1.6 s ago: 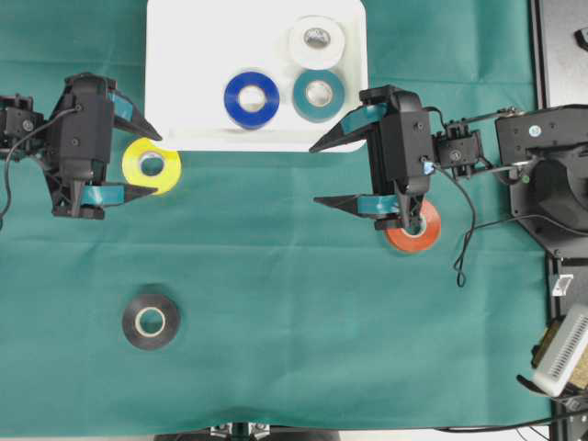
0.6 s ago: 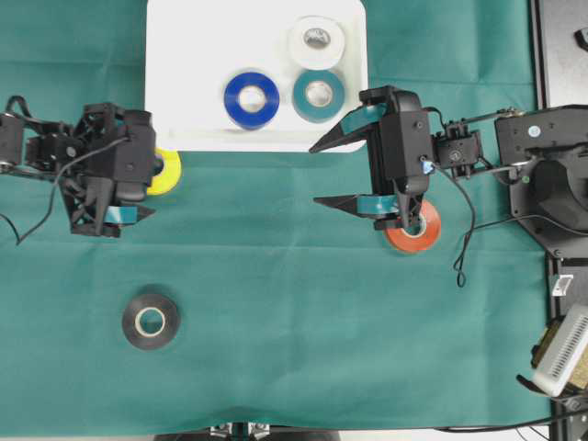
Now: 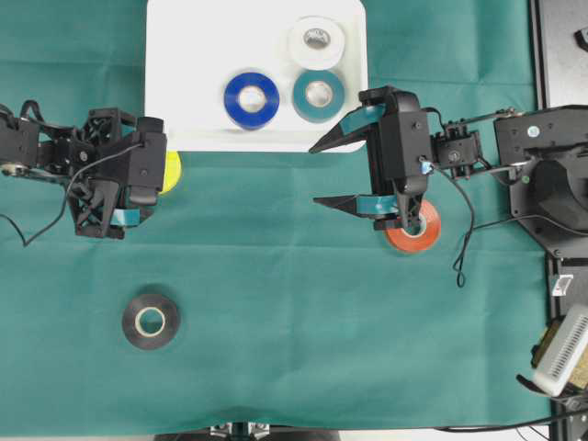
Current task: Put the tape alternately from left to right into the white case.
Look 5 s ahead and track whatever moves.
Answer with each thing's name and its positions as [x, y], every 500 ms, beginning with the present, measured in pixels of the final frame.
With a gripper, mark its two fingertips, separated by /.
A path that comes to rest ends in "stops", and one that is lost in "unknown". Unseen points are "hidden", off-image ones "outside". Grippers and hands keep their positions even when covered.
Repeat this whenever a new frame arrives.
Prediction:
yellow tape roll: [153, 167] [152, 170] [152, 172] [155, 188] [156, 194] [158, 183] [161, 170] [171, 107] [184, 64] [194, 38] [200, 35]
robot's left gripper: [160, 163]/[154, 217] [158, 186]/[157, 194] [158, 188]/[157, 192] [155, 208]/[154, 212] [156, 215]/[155, 220] [162, 214]/[161, 219] [162, 190]/[162, 194] [180, 121]/[181, 125] [193, 73]/[194, 77] [207, 46]/[208, 50] [203, 19]/[214, 61]

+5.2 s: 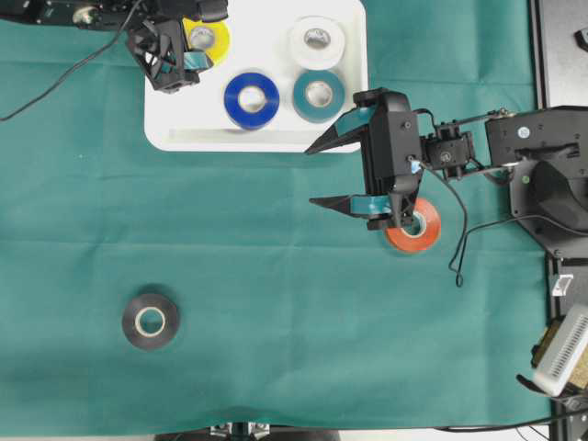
robot's left gripper: [204, 16]/[215, 63] [203, 29]/[212, 78] [202, 92]/[201, 143] [199, 137]/[191, 189] [191, 172]/[179, 224] stops
robot's right gripper: [316, 203]/[312, 147] [315, 203]/[313, 146] [316, 203]/[312, 147] [316, 203]/[312, 147] [315, 204]/[312, 148] [315, 207]/[311, 151] [343, 222]/[341, 168] [383, 229]/[379, 176] [404, 229]/[401, 178] [410, 229]/[407, 179] [411, 230]/[409, 181]

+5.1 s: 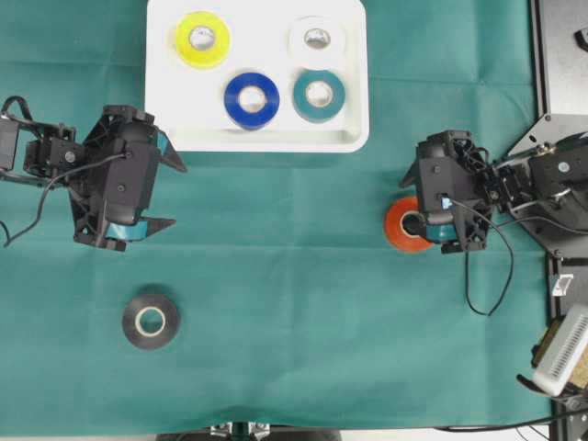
red tape roll: [413, 224] [405, 225] [398, 226] [371, 214] [345, 202] [319, 182] [297, 134] [284, 95] [277, 74] [272, 67] [269, 62]
robot's right gripper: [408, 230]/[406, 182] [402, 215]/[402, 199] [395, 216]/[394, 200] [387, 213]/[386, 195] [356, 217]/[354, 199] [313, 173]/[314, 155] [292, 121]/[296, 104] [286, 80]/[290, 63] [275, 48]/[279, 30] [271, 59]/[281, 19] [272, 86]/[281, 38]

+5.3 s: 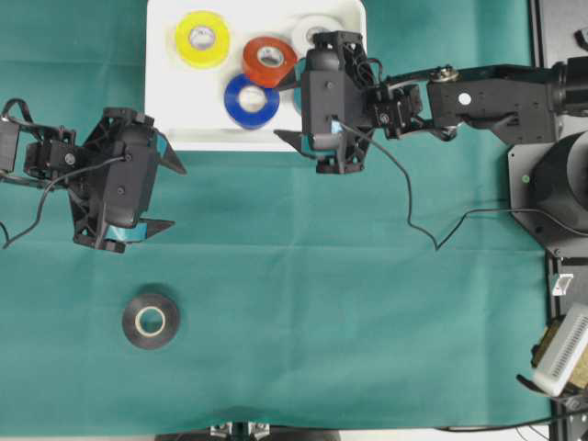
black tape roll: [151, 322] [151, 322] [151, 322] [151, 322] [151, 322] [151, 322] [151, 320] [151, 317] [155, 318] [169, 303] [183, 247]
robot's left gripper: [187, 174]/[174, 225] [186, 174]/[174, 225] [186, 174]/[174, 225] [180, 204]/[167, 256] [164, 251]/[149, 303] [158, 269]/[146, 320] [170, 274]/[159, 322] [166, 288]/[162, 306] [164, 296]/[163, 300] [174, 300]/[173, 305] [197, 216]/[197, 220]
robot's right gripper: [278, 134]/[280, 83] [287, 200]/[280, 150] [305, 236]/[295, 187] stops

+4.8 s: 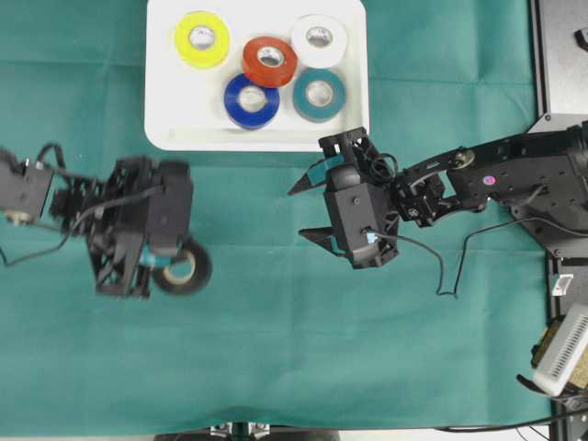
black tape roll: [181, 266] [187, 213] [193, 159] [199, 105] [202, 98] [204, 92] stops
robot's left gripper: [189, 250]/[189, 255] [203, 158]/[203, 162] [200, 98]/[200, 102] [202, 79]/[204, 88] [194, 69]/[199, 107] [199, 128]/[198, 167] [197, 202]/[187, 241] [196, 208]/[185, 248] [179, 203]/[168, 244] [162, 183]/[153, 225] [136, 163]/[128, 205]
robot's right gripper: [304, 237]/[294, 188] [304, 237]/[294, 188] [304, 237]/[294, 188] [304, 237]/[294, 189] [304, 237]/[295, 188] [304, 237]/[294, 188] [304, 238]/[295, 189] [304, 238]/[294, 189] [314, 233]/[305, 183] [329, 217]/[324, 167] [350, 204]/[347, 155]

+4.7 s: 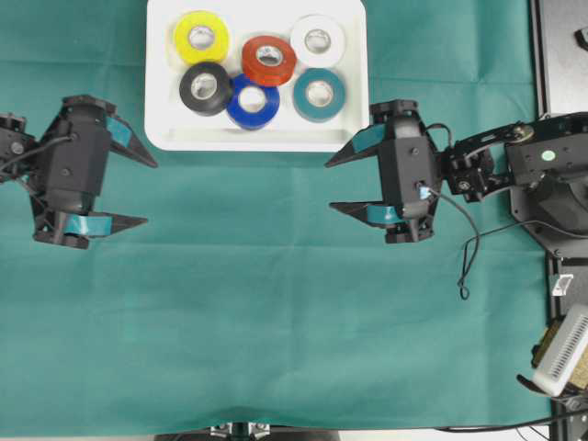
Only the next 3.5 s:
robot's left gripper: [155, 173]/[147, 215] [119, 159]/[112, 202] [77, 141]/[70, 186] [49, 131]/[45, 176] [37, 126]/[33, 172] [23, 117]/[21, 162] stops
robot's right gripper: [335, 209]/[332, 160] [359, 202]/[357, 152] [379, 196]/[377, 146] [407, 193]/[404, 142] [427, 192]/[423, 141] [442, 179]/[441, 129] [444, 182]/[442, 133] [446, 186]/[445, 139]

